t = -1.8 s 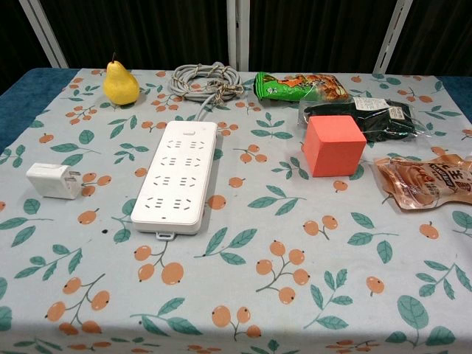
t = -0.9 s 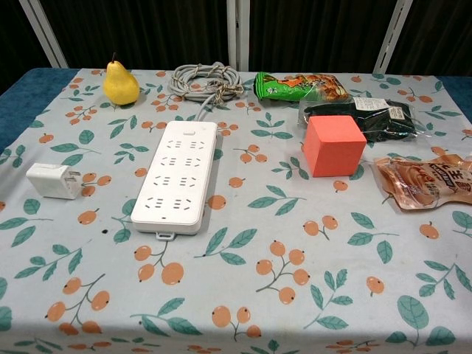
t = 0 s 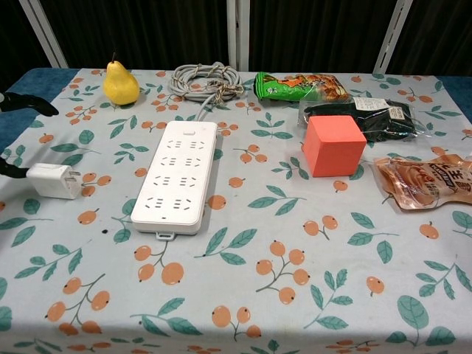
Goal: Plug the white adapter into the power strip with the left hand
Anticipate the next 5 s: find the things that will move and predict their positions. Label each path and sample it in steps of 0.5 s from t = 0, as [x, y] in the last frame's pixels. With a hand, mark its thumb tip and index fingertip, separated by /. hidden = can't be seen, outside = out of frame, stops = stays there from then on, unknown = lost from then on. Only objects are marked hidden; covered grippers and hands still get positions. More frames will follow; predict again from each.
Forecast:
white power adapter: [55, 181] [72, 181] [97, 186] [95, 186] [95, 186] [95, 186] [96, 174] [100, 155] [124, 111] [168, 118] [167, 122]
left robot hand: [31, 173]/[58, 114] [52, 166]/[80, 105] [72, 174]/[100, 111] [63, 191]/[95, 133] [89, 208]/[111, 168] [97, 203]/[115, 174] [100, 189]/[113, 164] [107, 167]/[115, 145] [133, 122]/[142, 100] [176, 129]/[182, 107] [174, 133]/[182, 111]

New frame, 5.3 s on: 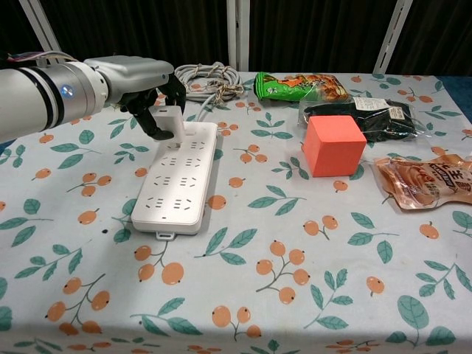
left robot hand: [173, 136]/[181, 113] [174, 139]/[183, 117] [178, 141]/[186, 119] [178, 143]/[187, 123] [176, 147]/[184, 126] [176, 149]/[184, 128] [171, 141]/[195, 113] [170, 107]/[194, 90] [189, 57]/[190, 67] [202, 52]/[190, 62] [199, 58]/[189, 66]

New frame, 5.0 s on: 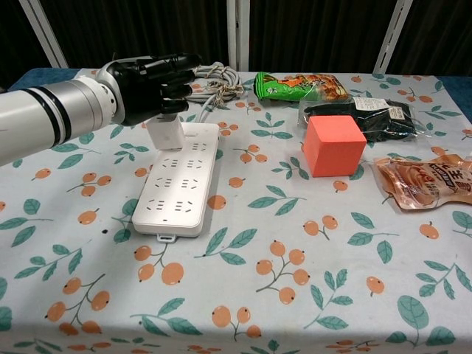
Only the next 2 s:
left robot hand: [199, 58]/[189, 66] [204, 64]/[193, 71] [213, 69]/[201, 76] [193, 29]/[182, 38] [106, 37]/[102, 7]

